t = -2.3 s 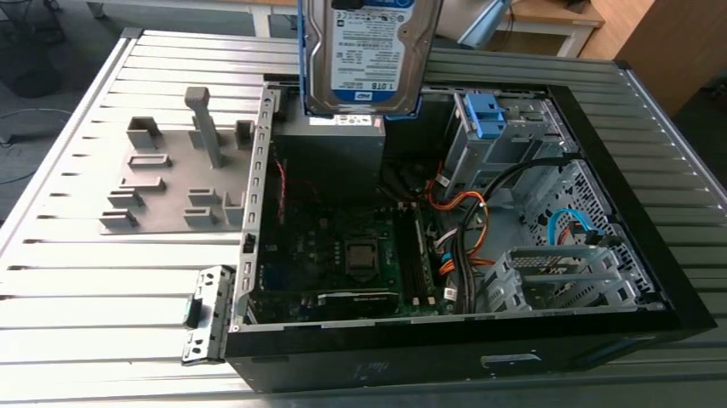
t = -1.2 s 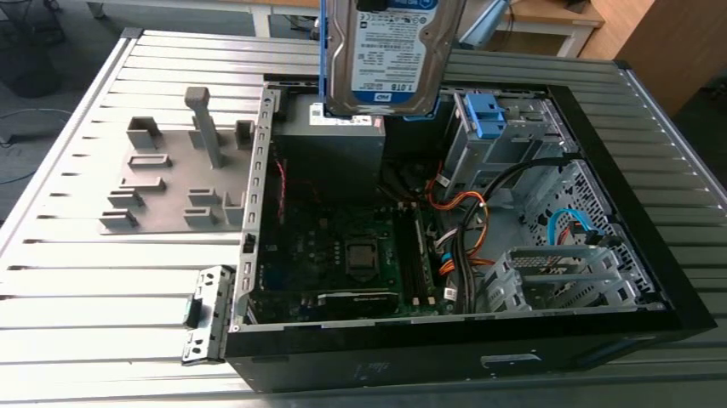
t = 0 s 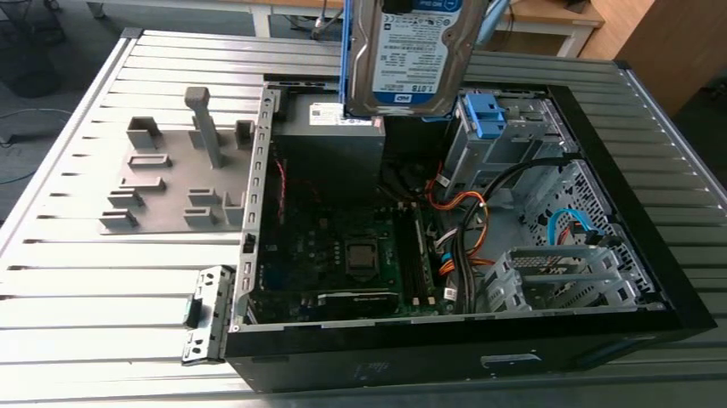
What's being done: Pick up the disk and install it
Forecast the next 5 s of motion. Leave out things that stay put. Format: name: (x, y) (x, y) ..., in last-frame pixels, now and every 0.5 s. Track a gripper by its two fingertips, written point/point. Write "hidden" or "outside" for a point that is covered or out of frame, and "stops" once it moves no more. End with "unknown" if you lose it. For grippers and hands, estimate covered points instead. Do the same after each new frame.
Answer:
hard disk in blue caddy: (415, 43) (423, 43) (431, 44) (439, 44) (448, 44) (458, 45) (468, 45) (478, 46) (486, 46) stops
gripper: outside/(396, 8) outside/(406, 8) outside/(415, 9) outside/(424, 10) outside/(433, 11) outside/(444, 12) outside/(457, 13) outside/(470, 14) outside/(472, 13) outside/(469, 10) outside/(468, 8)

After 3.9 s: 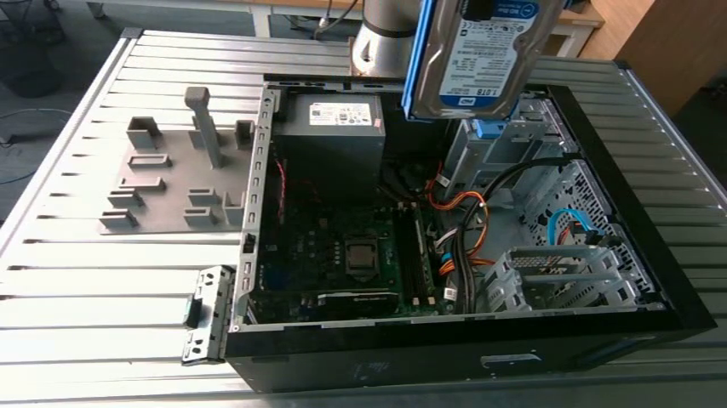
hard disk in blue caddy: (486, 46) (485, 45) (484, 43) (484, 41) (483, 40) (486, 45) (489, 51) (493, 57) (495, 61) (497, 66) (499, 71)
gripper: outside/(473, 14) outside/(470, 10) outside/(468, 8) outside/(468, 8) outside/(470, 13) (467, 0)/(473, 20) (470, 9)/(476, 29) (472, 16)/(479, 37) (474, 23)/(481, 44) (476, 29)/(483, 51) (477, 35)/(485, 58)

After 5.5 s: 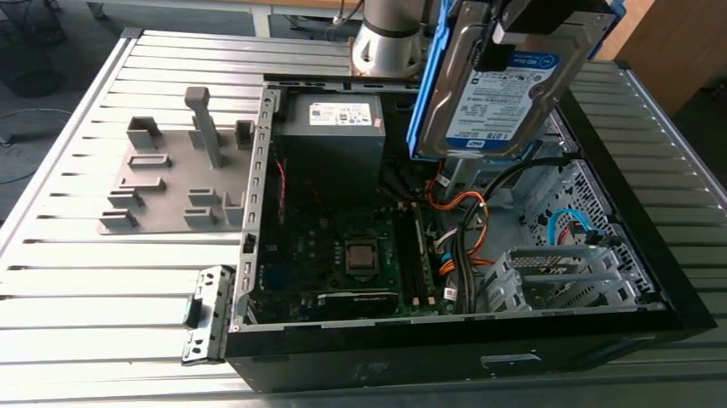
hard disk in blue caddy: (502, 76) (504, 81) (505, 86) (507, 91) (507, 97) (507, 104) (508, 111) (510, 121) (517, 137) (524, 153) (531, 169)
gripper: (479, 42)/(487, 66) (481, 48)/(489, 73) (482, 53)/(490, 78) (483, 58)/(491, 83) (483, 61)/(491, 87) (482, 68)/(490, 94) (480, 82)/(488, 109) (480, 98)/(488, 125) (487, 113)/(495, 141) (493, 131)/(502, 162) (502, 149)/(511, 181)

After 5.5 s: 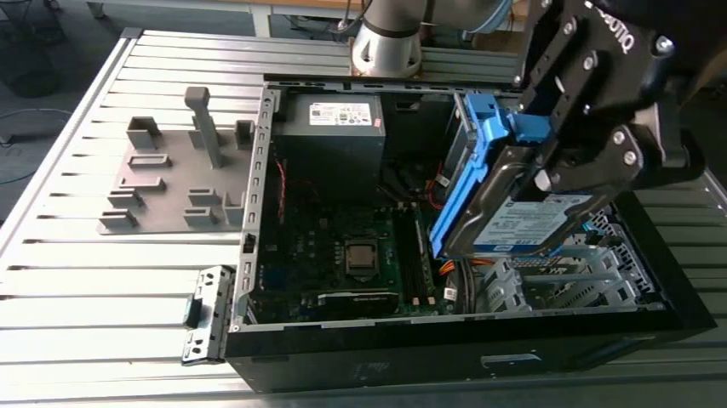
hard disk in blue caddy: (537, 185) (553, 191) (569, 197) (586, 202) (602, 207) (613, 211) (619, 212) (623, 211) (627, 211) stops
gripper: (516, 161)/(527, 193) (537, 168)/(548, 201) (557, 173)/(570, 206) (575, 179)/(589, 212) (593, 183)/(608, 216) (603, 187)/(618, 220) (612, 191)/(629, 222) (616, 188)/(632, 220) (617, 186)/(633, 217) stops

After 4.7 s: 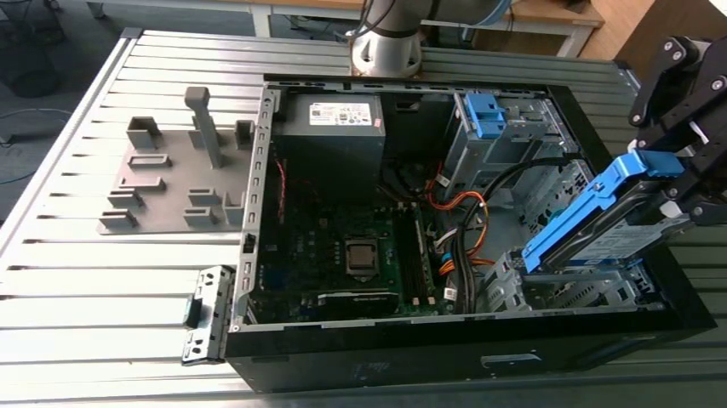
hard disk in blue caddy: (633, 211) (628, 213) (624, 215) (620, 218) (616, 220) (612, 222) (609, 225) (605, 228) (600, 231) (569, 252) (549, 265)
gripper: (622, 186)/(638, 216) (621, 187)/(637, 217) (618, 190)/(634, 220) (614, 192)/(629, 222) (605, 199)/(620, 228) (603, 201)/(617, 231) (597, 207)/(611, 236) (591, 213)/(604, 241) (587, 217)/(600, 245) stops

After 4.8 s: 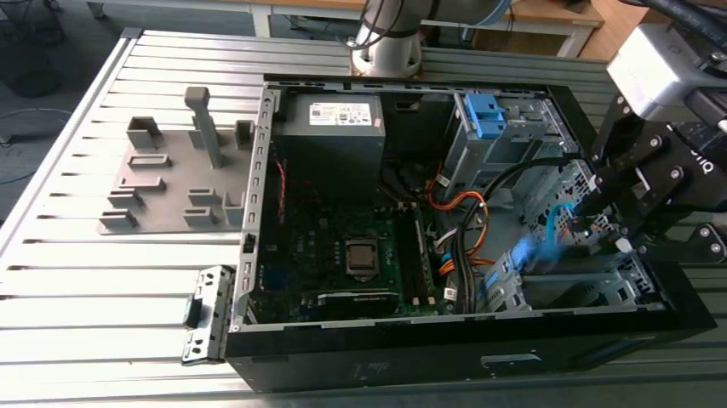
gripper: (586, 213)/(602, 249) (587, 217)/(599, 245) (591, 228)/(594, 234) (593, 231)/(593, 231) (595, 231)/(595, 232) (604, 232)/(604, 232) (612, 231)/(612, 232) (625, 229)/(626, 230) stops

